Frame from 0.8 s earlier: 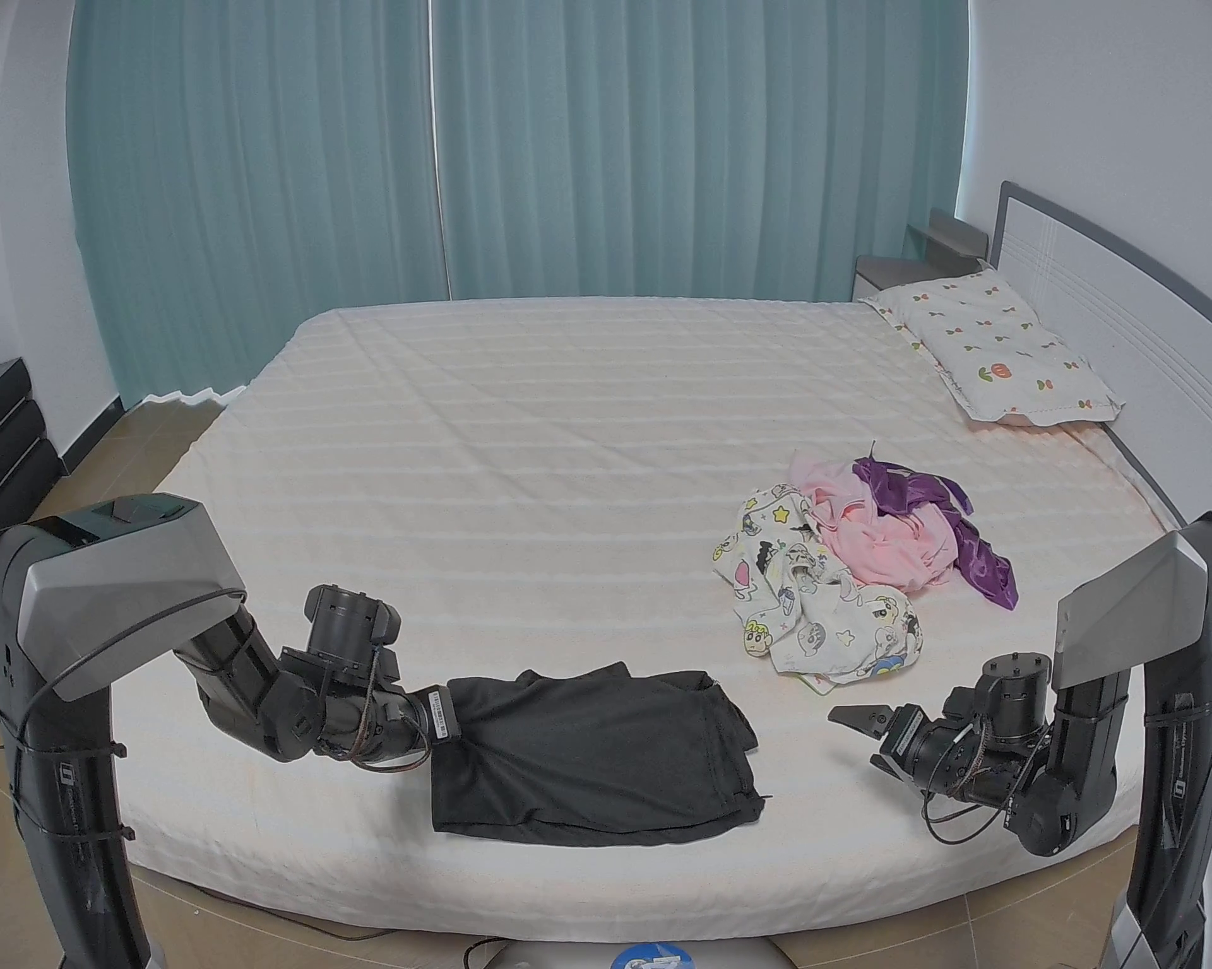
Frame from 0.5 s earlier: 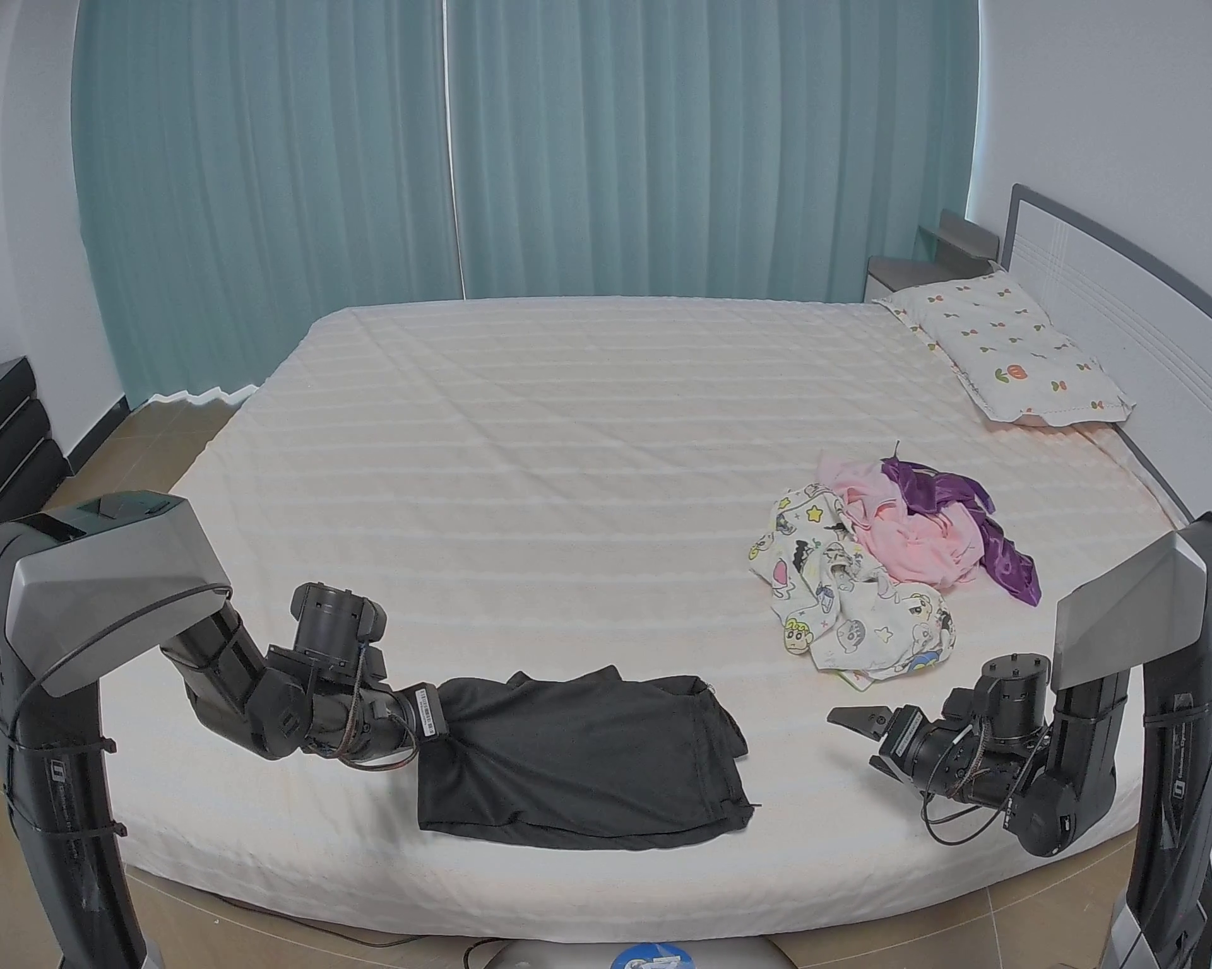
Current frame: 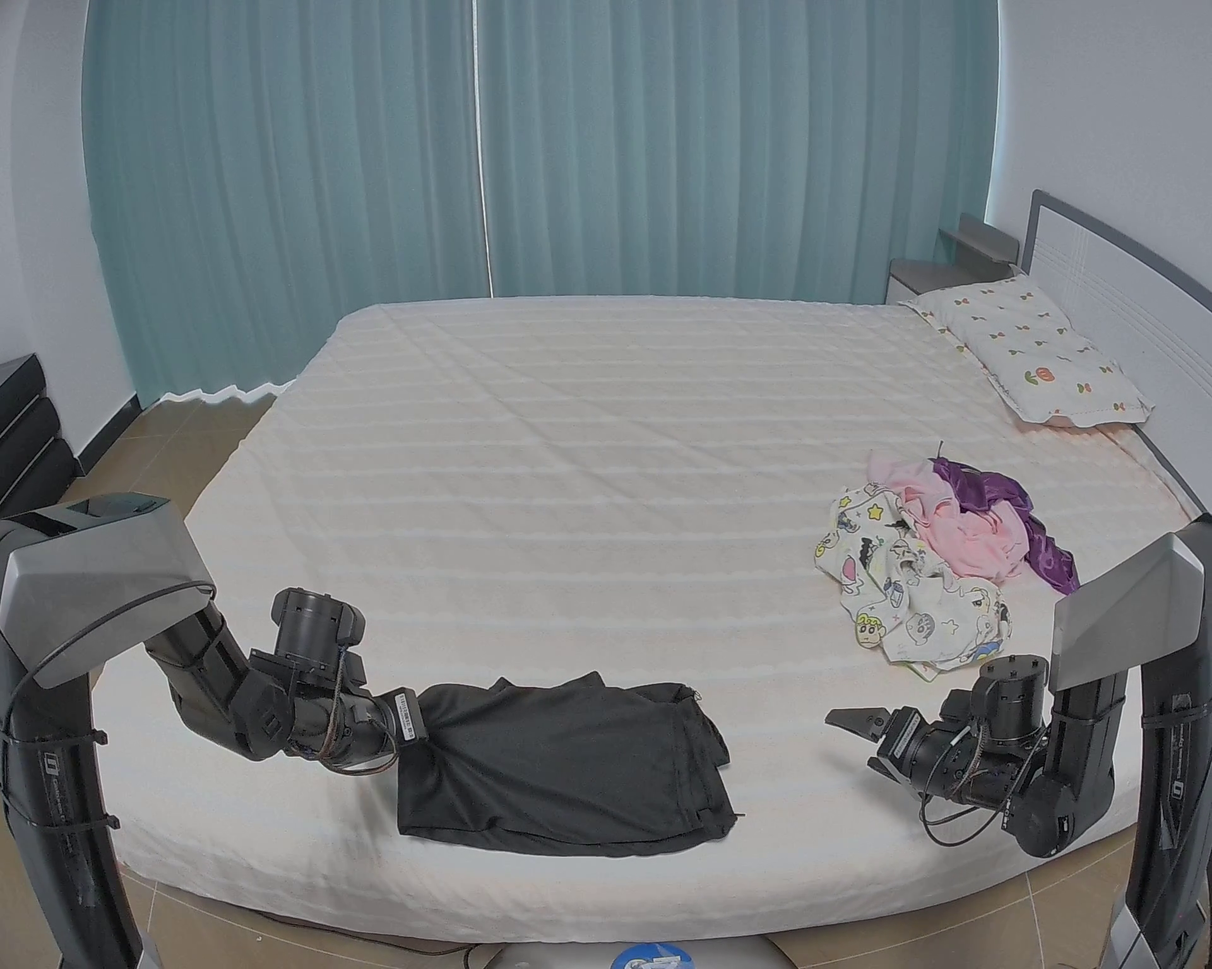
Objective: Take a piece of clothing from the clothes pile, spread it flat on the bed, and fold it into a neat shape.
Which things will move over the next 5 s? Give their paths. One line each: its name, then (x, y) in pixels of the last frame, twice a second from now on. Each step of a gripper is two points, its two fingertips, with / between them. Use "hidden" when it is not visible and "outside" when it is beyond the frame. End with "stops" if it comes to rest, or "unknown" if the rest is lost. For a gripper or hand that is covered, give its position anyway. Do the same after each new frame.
robot's left gripper: (419, 736)/(425, 734) (415, 739)/(422, 736) (384, 746)/(446, 701) (368, 722)/(412, 656) stops
robot's right gripper: (832, 712)/(872, 756) (828, 714)/(869, 758) (762, 746)/(813, 775) (669, 800)/(737, 811) (690, 790)/(720, 794) (714, 799)/(720, 800) (683, 728)/(758, 744) (656, 662)/(728, 686) (671, 691)/(703, 699) (691, 685)/(694, 686) (671, 662)/(732, 686)

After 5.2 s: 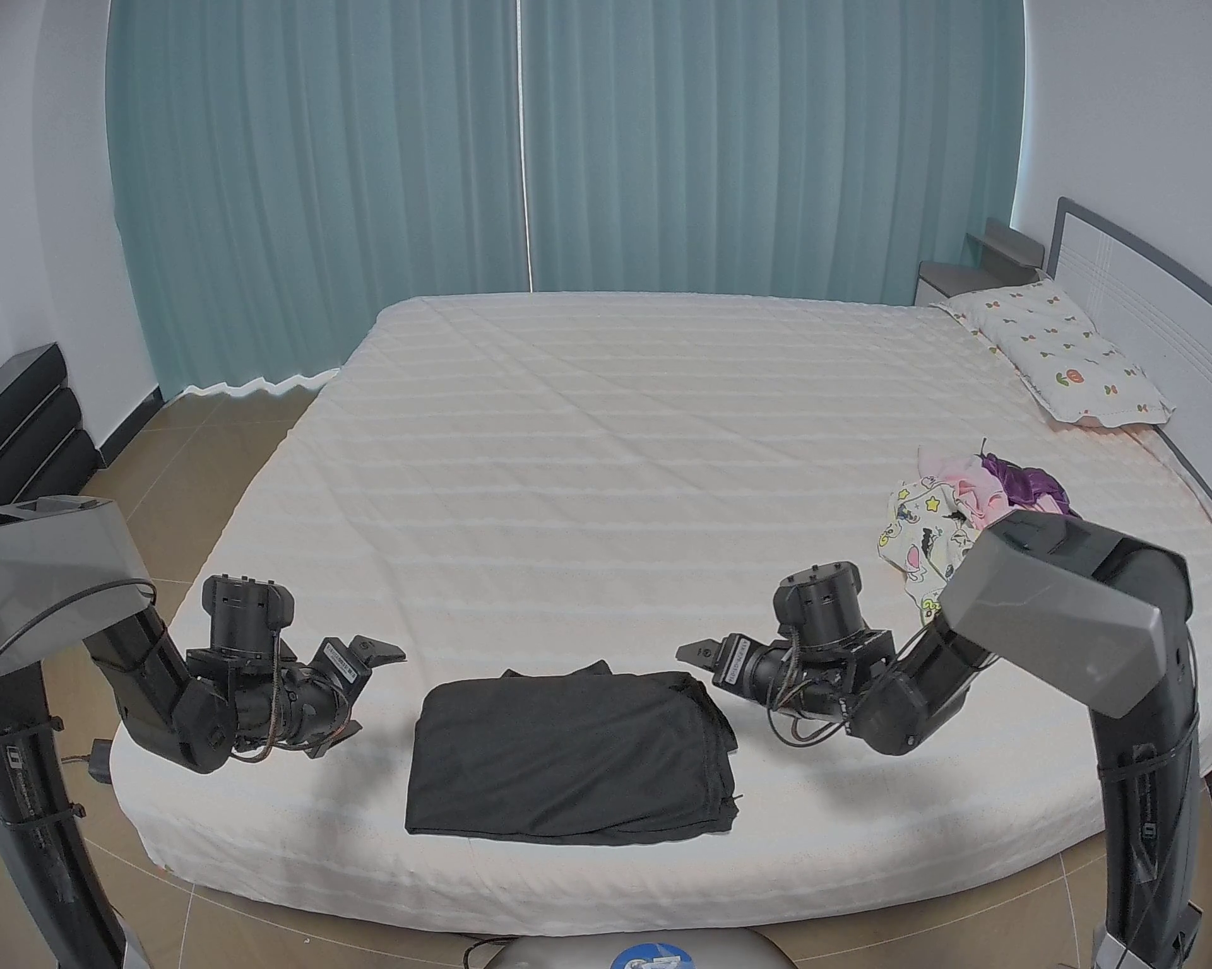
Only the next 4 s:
robot's left gripper: (359, 719)/(402, 652) (312, 654)/(355, 580) (165, 598)/(203, 526) (53, 695)/(90, 691) (36, 778)/(112, 822) (39, 787)/(130, 842) (58, 798)/(143, 854) (68, 810)/(157, 866) (67, 810)/(156, 865)
robot's right gripper: (694, 645)/(762, 678) (838, 593)/(905, 631) (1058, 584)/(1106, 605) (1137, 759)/(1177, 739) (1147, 799)/(1204, 759) (1150, 804)/outside (1151, 804)/outside (1144, 811)/(1208, 764) (1139, 815)/(1203, 772)

